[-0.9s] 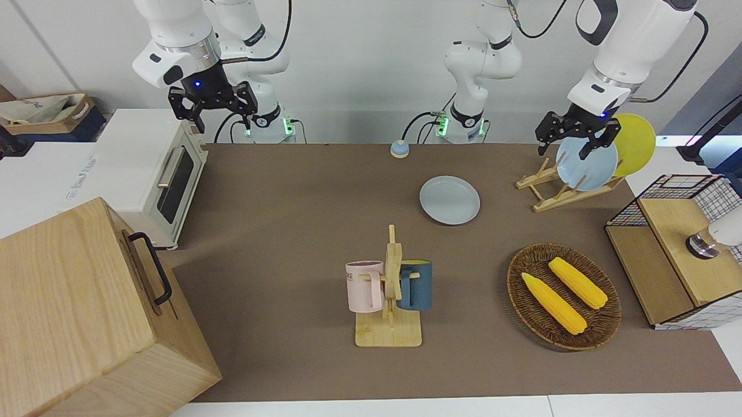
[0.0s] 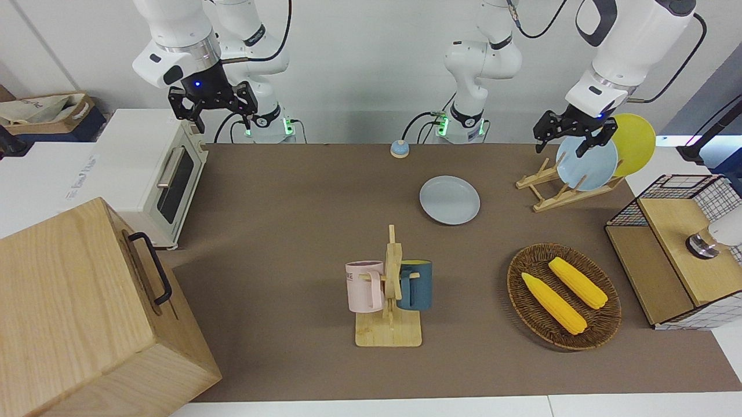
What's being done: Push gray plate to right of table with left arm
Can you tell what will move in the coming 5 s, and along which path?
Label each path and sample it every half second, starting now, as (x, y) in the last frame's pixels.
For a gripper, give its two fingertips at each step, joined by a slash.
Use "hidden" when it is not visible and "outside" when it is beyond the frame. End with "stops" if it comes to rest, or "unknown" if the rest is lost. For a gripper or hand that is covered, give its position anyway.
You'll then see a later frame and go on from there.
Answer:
gray plate: (450, 200) (450, 200) (450, 200) (450, 200) (450, 200) (450, 200) (450, 200) (450, 200) (450, 200) (448, 200) (414, 204)
robot's left gripper: (539, 150)/(576, 154) (532, 150)/(567, 153) (516, 158)/(549, 160) (487, 169)/(517, 170) (473, 181)/(501, 182) (471, 185)/(498, 185) (469, 192)/(495, 191) (468, 196)/(494, 194) (468, 198)/(490, 196) (477, 199)/(479, 199) (448, 201)/(449, 201)

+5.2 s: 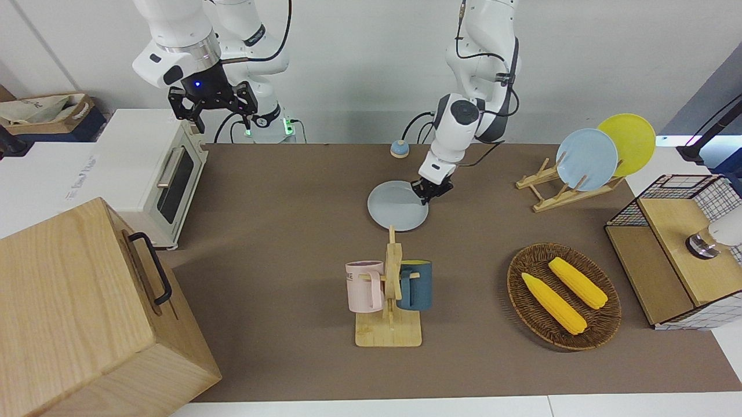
gray plate: (398, 206) (352, 211) (325, 214) (305, 215) (293, 215) stops
robot's left gripper: (424, 203)/(425, 203) (379, 208)/(380, 208) (348, 212)/(349, 212) (325, 210)/(326, 210) (318, 211)/(327, 210) (323, 213)/(351, 211) (358, 208)/(388, 206) (404, 198)/(435, 197) (450, 186)/(482, 184) (484, 176)/(519, 176) (514, 165)/(550, 165)

